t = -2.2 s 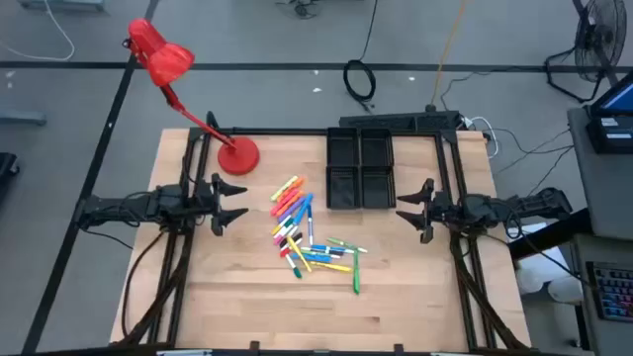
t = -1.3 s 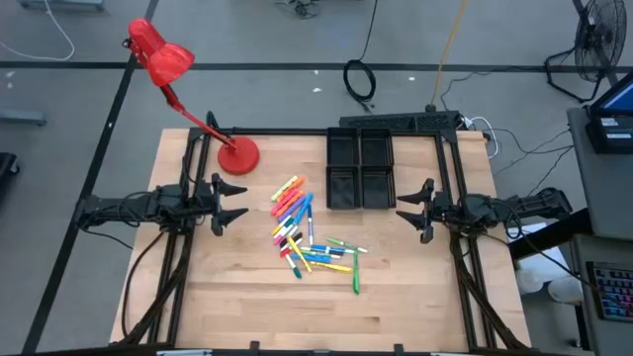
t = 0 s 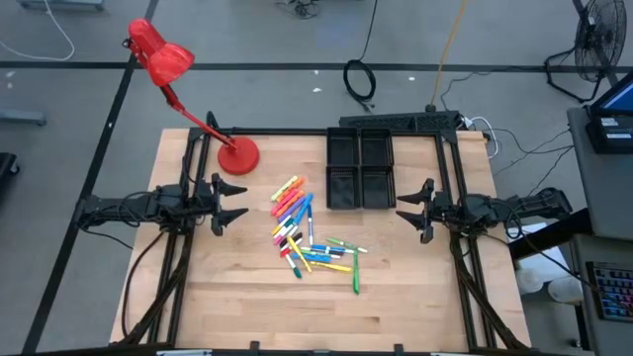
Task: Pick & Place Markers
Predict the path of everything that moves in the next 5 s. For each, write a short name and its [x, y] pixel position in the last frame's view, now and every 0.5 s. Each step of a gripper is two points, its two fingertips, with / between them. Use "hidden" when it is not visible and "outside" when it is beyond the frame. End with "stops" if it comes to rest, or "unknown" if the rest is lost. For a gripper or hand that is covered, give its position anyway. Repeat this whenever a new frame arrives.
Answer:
robot's right gripper: [396, 212]/[398, 200] [396, 212]/[398, 200] [396, 212]/[398, 200] [396, 212]/[398, 200] [396, 212]/[398, 200] [396, 212]/[398, 200] [397, 212]/[397, 201] [402, 202]/[401, 193] [370, 221]/[372, 209] [338, 243]/[340, 230] [339, 239]/[342, 227]

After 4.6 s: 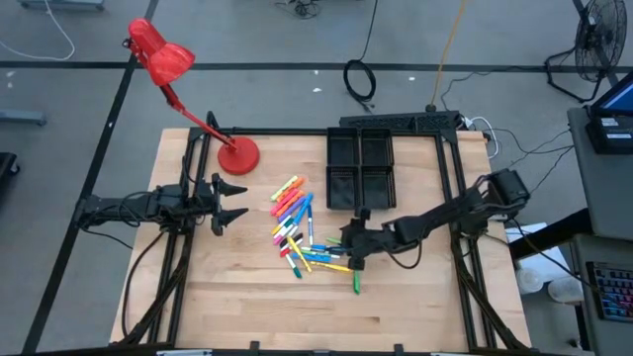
light green and white pen: [347, 245] [347, 245] [347, 245] [347, 244] [346, 243] [344, 243] [342, 242] [341, 236] [354, 218] [372, 191] [379, 182]
robot's right gripper: [337, 242]/[339, 230] [340, 239]/[342, 227] [341, 245]/[344, 233] [344, 245]/[347, 233] [345, 247]/[347, 237] [347, 244]/[347, 243] [346, 243]/[346, 241] [347, 237]/[347, 236] [360, 218]/[361, 217] [377, 190]/[378, 189] [384, 185]/[385, 185]

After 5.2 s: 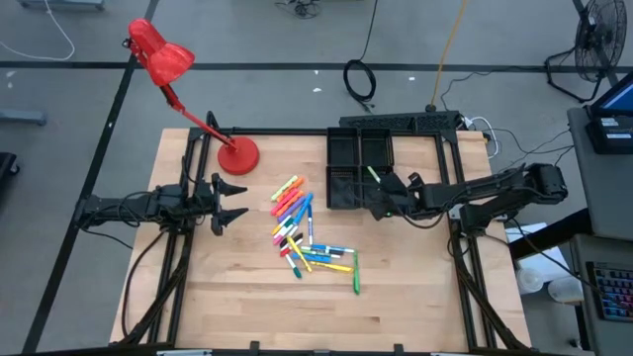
blue and white pen: [333, 249] [333, 249] [333, 249] [333, 249] [333, 249] [333, 249] [333, 247] [333, 245] [332, 244] [333, 241] [335, 233]
robot's right gripper: [383, 185]/[384, 185] [382, 187]/[383, 186] [381, 188]/[384, 186] [372, 187]/[376, 184] [344, 225]/[345, 218] [339, 249]/[340, 236] [341, 248]/[342, 237] [340, 248]/[342, 237] [340, 245]/[341, 242] [338, 244]/[338, 243] [337, 239]/[337, 238]

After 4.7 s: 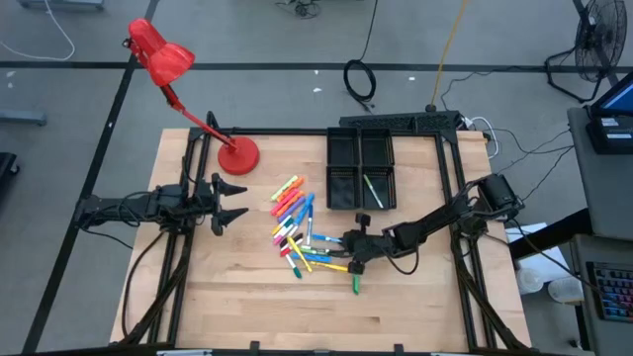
blue and white pen: [333, 239] [337, 229] [361, 202] [379, 186] [382, 185] [381, 188] stops
slim blue and white pen: [310, 224] [314, 225] [320, 225] stops
robot's right gripper: [337, 241]/[338, 239] [336, 236]/[337, 235] [367, 200]/[369, 199] [382, 192]/[384, 191] [385, 190]/[386, 189] [382, 189]/[386, 188] [371, 190]/[374, 188] [337, 247]/[338, 234] [323, 261]/[324, 249] [327, 255]/[328, 247] [334, 246]/[336, 239]

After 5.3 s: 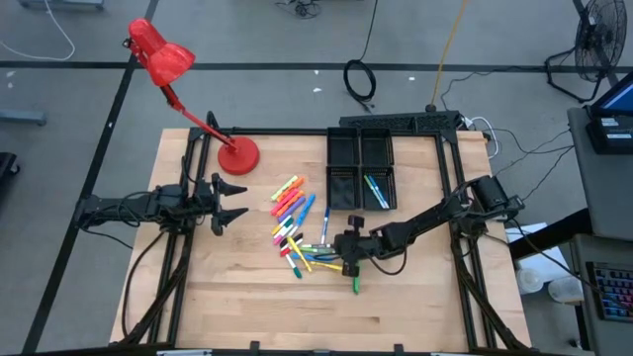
black and white pen: [319, 246] [319, 244] [316, 242] [323, 227] [353, 201] [369, 195] [386, 189] [381, 189] [378, 189] [376, 194] [376, 194]
robot's right gripper: [337, 245]/[338, 240] [337, 245]/[337, 244] [331, 246]/[331, 244] [336, 233]/[336, 232] [364, 210]/[365, 209] [383, 203]/[384, 202] [392, 199]/[393, 198] [387, 198]/[388, 197] [384, 197]/[386, 196] [383, 193]/[387, 190] [345, 217]/[348, 212]

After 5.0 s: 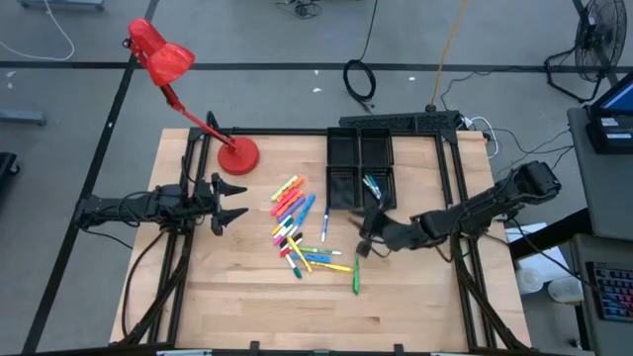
light green and white pen: [319, 251] [319, 251] [319, 251] [319, 251] [319, 252] [319, 252] [321, 250] [333, 229] [347, 207] [364, 195] [377, 186]
robot's right gripper: [345, 217]/[348, 212] [328, 253]/[330, 240] [326, 259]/[327, 248] [334, 254]/[335, 245] [329, 255]/[329, 247] [329, 250]/[329, 247] [329, 248]/[329, 247] [328, 246]/[328, 245] [354, 210]/[354, 209] [383, 188]/[384, 187] [378, 189]/[380, 187]

